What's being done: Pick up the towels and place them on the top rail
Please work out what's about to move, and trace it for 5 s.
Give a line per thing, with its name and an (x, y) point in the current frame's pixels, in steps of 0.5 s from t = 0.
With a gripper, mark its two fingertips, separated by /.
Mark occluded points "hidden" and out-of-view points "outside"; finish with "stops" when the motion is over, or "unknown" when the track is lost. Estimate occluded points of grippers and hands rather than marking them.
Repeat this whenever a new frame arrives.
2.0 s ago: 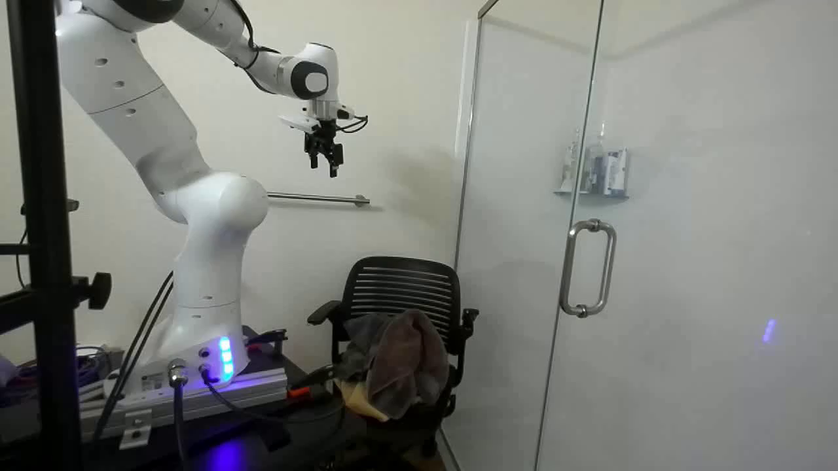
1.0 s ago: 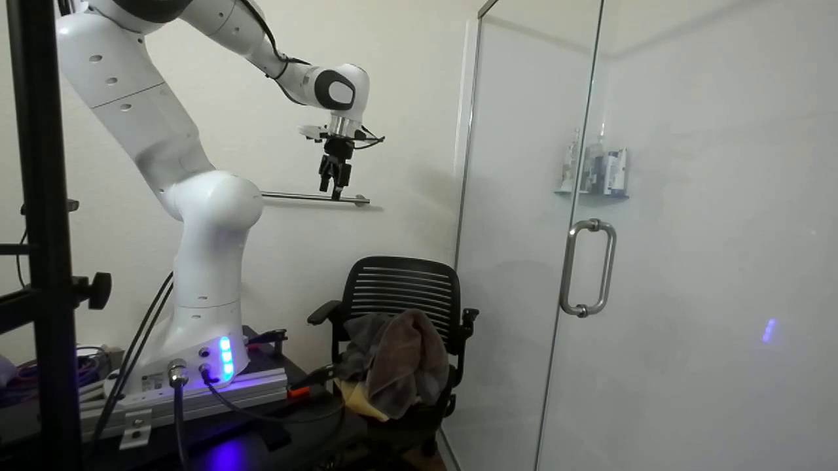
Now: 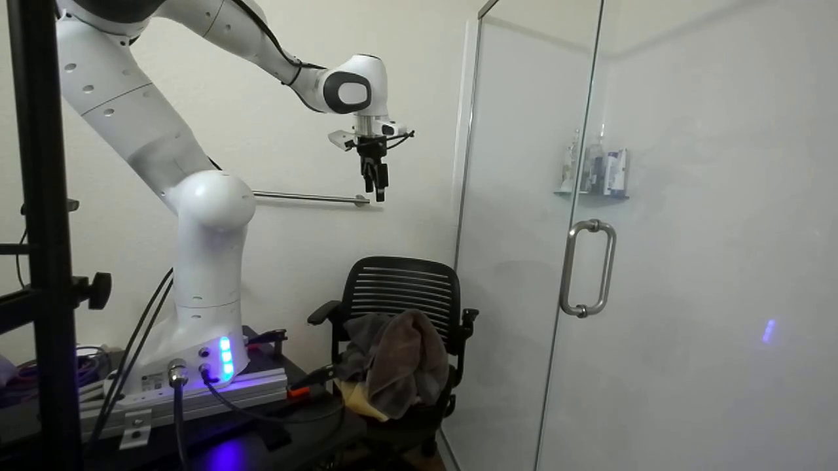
gripper: (382, 200)/(371, 192) (383, 224)/(375, 210) (392, 257)/(380, 240) (403, 273)/(387, 263) (408, 281)/(395, 271) (424, 300)/(409, 288) (409, 280)/(389, 270) (413, 286)/(394, 275) (427, 308)/(407, 297) (422, 291)/(399, 286) (418, 295)/(396, 289)

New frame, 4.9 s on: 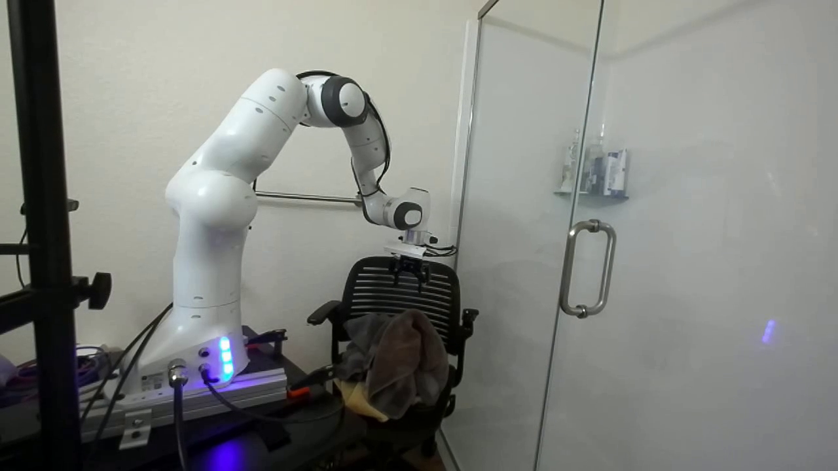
brown towel: (407, 362) (407, 362) (407, 362) (407, 362) (407, 362) (408, 359) (409, 353) (409, 347) (410, 317) (419, 268) (427, 241)
gripper: (419, 291)/(397, 286) (412, 301)/(390, 295) (408, 309)/(387, 303) (414, 320)/(393, 312) (424, 328)/(404, 319) (416, 320)/(400, 314) (410, 322)/(404, 320) (406, 312)/(405, 311) (411, 270)/(409, 269) (423, 218)/(422, 218) (430, 191)/(429, 192)

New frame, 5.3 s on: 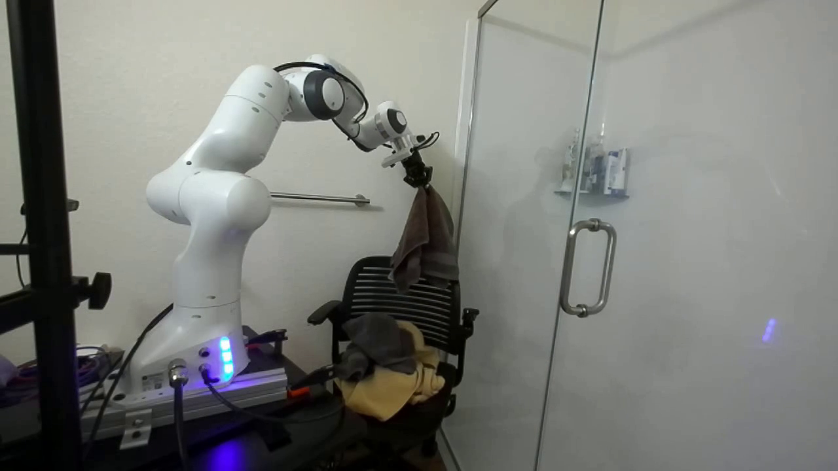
brown towel: (424, 242) (417, 243) (412, 263) (408, 279) (417, 279) (433, 326) (448, 405) (456, 468) stops
gripper: (428, 194)/(427, 195) (424, 196)/(422, 196) (420, 219)/(419, 219) (417, 233)/(416, 233) (433, 229)/(431, 229) (434, 238)/(424, 239) (434, 239)/(417, 239) (424, 245)/(406, 242) (407, 250)/(389, 242) (403, 256)/(386, 247) (391, 290)/(378, 275)

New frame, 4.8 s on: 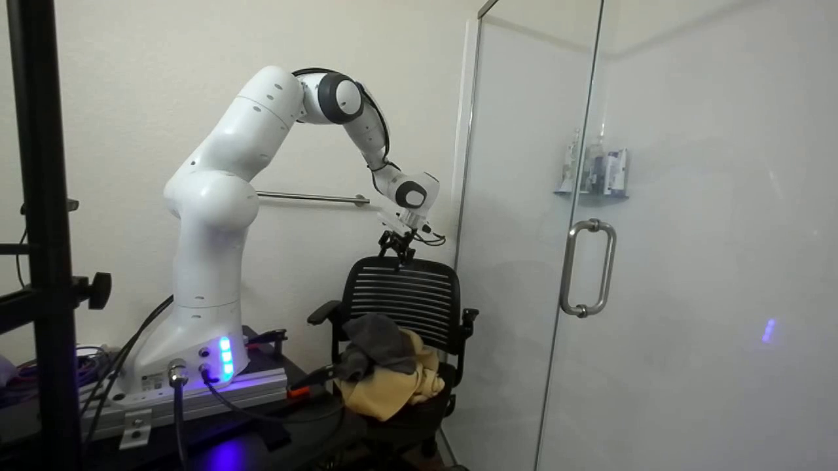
gripper: (396, 272)/(381, 259) (383, 311)/(372, 292) (376, 319)/(366, 300) (379, 332)/(367, 315) (393, 333)/(379, 319) (400, 324)/(387, 310) (388, 315)/(380, 296) (381, 318)/(375, 298) (377, 314)/(372, 294) (384, 331)/(379, 312) (389, 337)/(384, 323)

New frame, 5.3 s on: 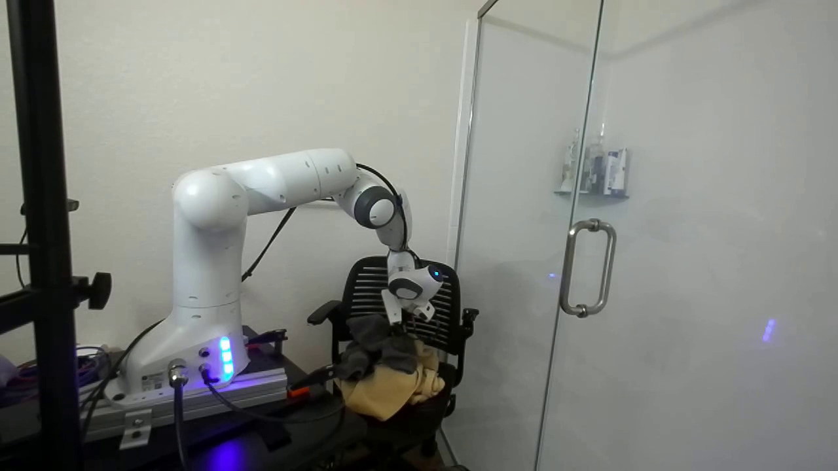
dark gray towel: (375, 348) (379, 336) (384, 325) (397, 289) (411, 249) (425, 212) (432, 209) (435, 202) (438, 193) (441, 185) (438, 184)
gripper: (390, 335)/(387, 326) (397, 322)/(397, 321) (402, 290)/(401, 289) (415, 244)/(413, 244) (425, 186)/(424, 186) (432, 161)/(431, 162) (438, 161)/(437, 162) (455, 151)/(454, 152) (447, 158)/(446, 158) (444, 145)/(444, 145) (444, 139)/(443, 140)

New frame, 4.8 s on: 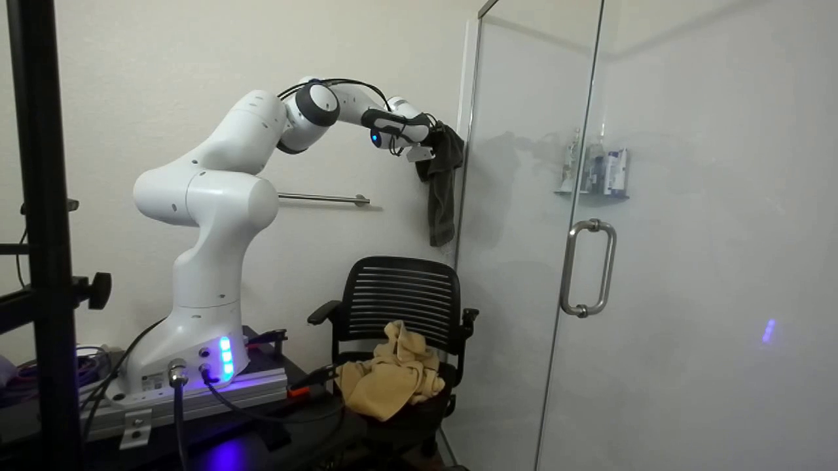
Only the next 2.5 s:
dark gray towel: (441, 177) (435, 197) (433, 220) (436, 253) (422, 263) (409, 278)
gripper: (444, 132)/(443, 132) (433, 156)/(432, 156) (441, 177)/(440, 177) (439, 214)/(439, 214) (402, 237)/(401, 237) (374, 270)/(372, 268)

